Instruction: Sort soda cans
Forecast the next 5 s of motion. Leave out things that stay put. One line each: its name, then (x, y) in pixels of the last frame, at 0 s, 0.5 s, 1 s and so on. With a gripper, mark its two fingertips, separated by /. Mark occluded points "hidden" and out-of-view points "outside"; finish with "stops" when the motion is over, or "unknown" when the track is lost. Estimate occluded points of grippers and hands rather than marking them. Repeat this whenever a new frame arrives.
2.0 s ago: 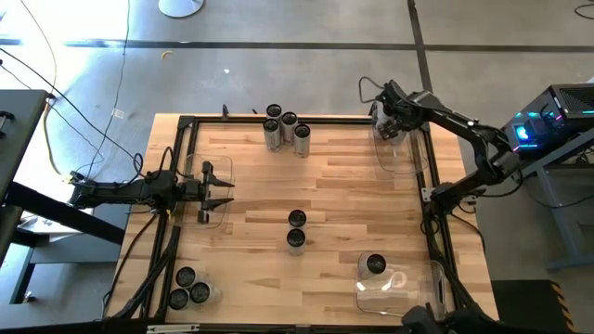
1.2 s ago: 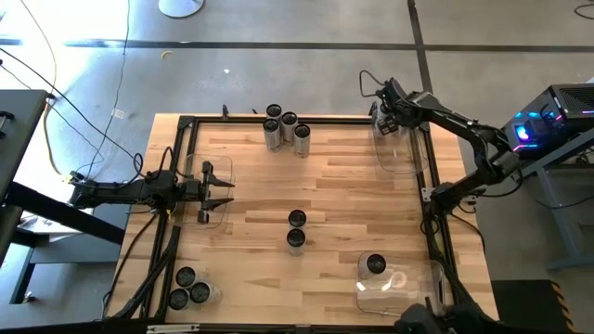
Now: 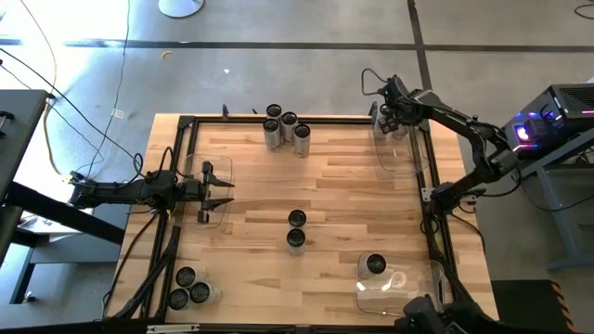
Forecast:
silver soda can with blue band: (398, 126) (398, 126) (401, 129) (403, 145) (401, 154) (400, 156) (400, 156) (401, 156) (400, 157) (396, 161) (392, 152)
robot's right gripper: (395, 123)/(410, 117) (393, 125)/(408, 118) (392, 122)/(407, 115) (395, 122)/(408, 116) (400, 136)/(412, 128) (385, 156)/(397, 147) (391, 164)/(404, 159) (398, 165)/(411, 162) (398, 168)/(411, 164) (386, 172)/(401, 167) (391, 168)/(402, 164)

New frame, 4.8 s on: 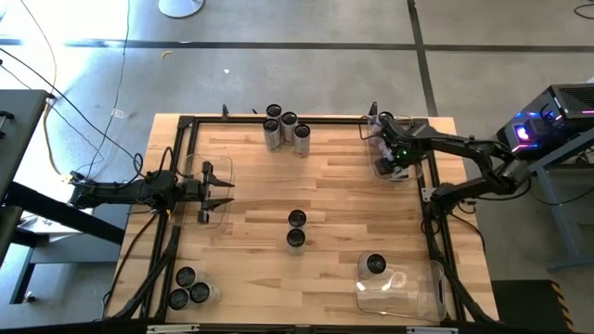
silver soda can with blue band: (397, 159) (383, 141) (373, 144) (341, 155) (330, 171) (327, 183) (325, 192) (321, 189) stops
robot's left gripper: (235, 187)/(234, 199) (235, 187)/(234, 198) (235, 187)/(234, 199) (235, 187)/(234, 199) (223, 175)/(221, 187) (215, 153)/(214, 162) (250, 164)/(252, 172) (274, 159)/(280, 178) (298, 168)/(300, 191) (313, 172)/(313, 195) (317, 180)/(315, 199)
robot's right gripper: (388, 170)/(403, 165) (396, 163)/(407, 158) (387, 158)/(398, 150) (351, 172)/(357, 159) (343, 185)/(348, 171) (341, 193)/(343, 178) (335, 208)/(338, 193) (328, 203)/(331, 188) stops

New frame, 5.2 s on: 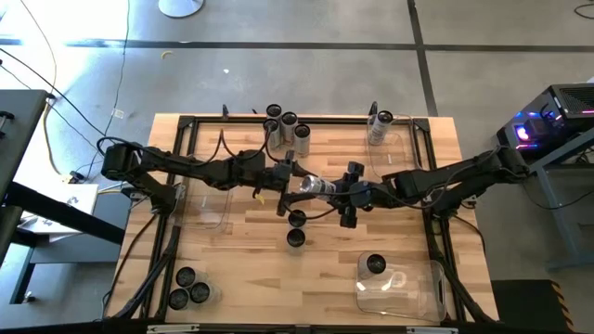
silver soda can with blue band: (319, 187) (320, 180) (319, 182) (316, 201) (314, 209) stops
robot's left gripper: (317, 181)/(315, 198) (313, 169)/(313, 186) (310, 172)/(311, 191) (297, 205)/(298, 223) (296, 205)/(298, 223) (296, 208)/(297, 226) (298, 208)/(298, 226) (299, 204)/(299, 222) (299, 204)/(299, 222) (299, 205)/(299, 223) (300, 209)/(298, 227)
robot's right gripper: (328, 199)/(331, 184) (343, 183)/(352, 164) (337, 191)/(345, 173) (348, 209)/(339, 187) (335, 223)/(321, 200) (337, 222)/(325, 205) (336, 224)/(323, 206) (328, 216)/(319, 197) (327, 216)/(319, 196) (329, 217)/(320, 197) (328, 214)/(318, 191)

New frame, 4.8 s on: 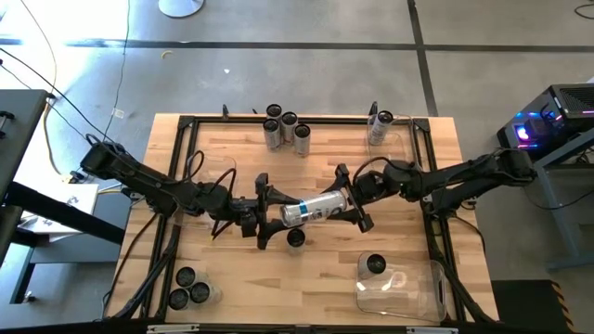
silver soda can with blue band: (314, 209) (312, 210) (308, 216) (307, 218) (310, 207) (335, 171) (378, 123) (391, 117) (393, 122) (395, 125) (395, 126)
robot's left gripper: (299, 206)/(298, 224) (299, 208)/(298, 226) (292, 214)/(292, 231) (292, 214)/(292, 232) (291, 211)/(292, 231) (279, 181)/(283, 200) stops
robot's right gripper: (327, 215)/(319, 196) (323, 217)/(315, 194) (333, 221)/(323, 198) (326, 230)/(313, 208) (325, 226)/(315, 210) (335, 174)/(339, 158) (390, 139)/(400, 125) (396, 142)/(406, 132) (393, 134)/(403, 126) (391, 131)/(403, 122) (396, 121)/(411, 111)

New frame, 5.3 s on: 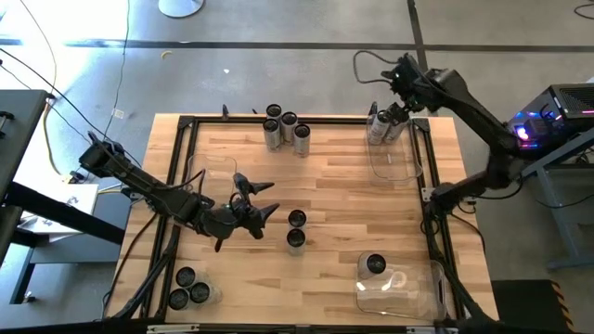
silver soda can with black top: (272, 135) (272, 135) (272, 135) (272, 135) (272, 135) (272, 134) (272, 132) (273, 131) (275, 131) (279, 133) (285, 143)
robot's left gripper: (274, 185)/(278, 204) (262, 207)/(267, 225) (260, 197)/(267, 215) (254, 156)/(263, 171) (264, 133)/(277, 147) (268, 127)/(281, 138) (263, 134)/(275, 145) (264, 128)/(276, 138) (267, 125)/(279, 134) (274, 130)/(284, 139) (282, 143)/(289, 152)
robot's right gripper: (398, 111)/(414, 99) (337, 177)/(340, 157) (306, 212)/(307, 190) (312, 205)/(318, 183) (309, 212)/(315, 191) (308, 217)/(314, 196) stops

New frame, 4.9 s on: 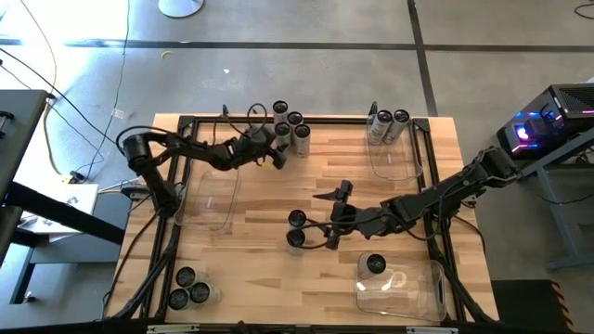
silver soda can with black top: (283, 138) (291, 164) (309, 187) (312, 195) (310, 195) (310, 194) (326, 180) (365, 150) (381, 144) stops
robot's left gripper: (280, 138)/(287, 147) (287, 170)/(293, 180) (309, 185)/(310, 197) (312, 188)/(310, 202) (309, 190)/(306, 204) (308, 191)/(305, 205) (298, 174)/(300, 190) (291, 178)/(294, 193) stops
robot's right gripper: (307, 219)/(313, 197) (320, 245)/(323, 223) (334, 233)/(341, 213) (326, 204)/(331, 184) (313, 204)/(313, 184) (305, 207)/(304, 191) (315, 188)/(320, 175) (365, 143)/(377, 135) (385, 132)/(399, 129) (373, 134)/(386, 131) (373, 136)/(387, 134)

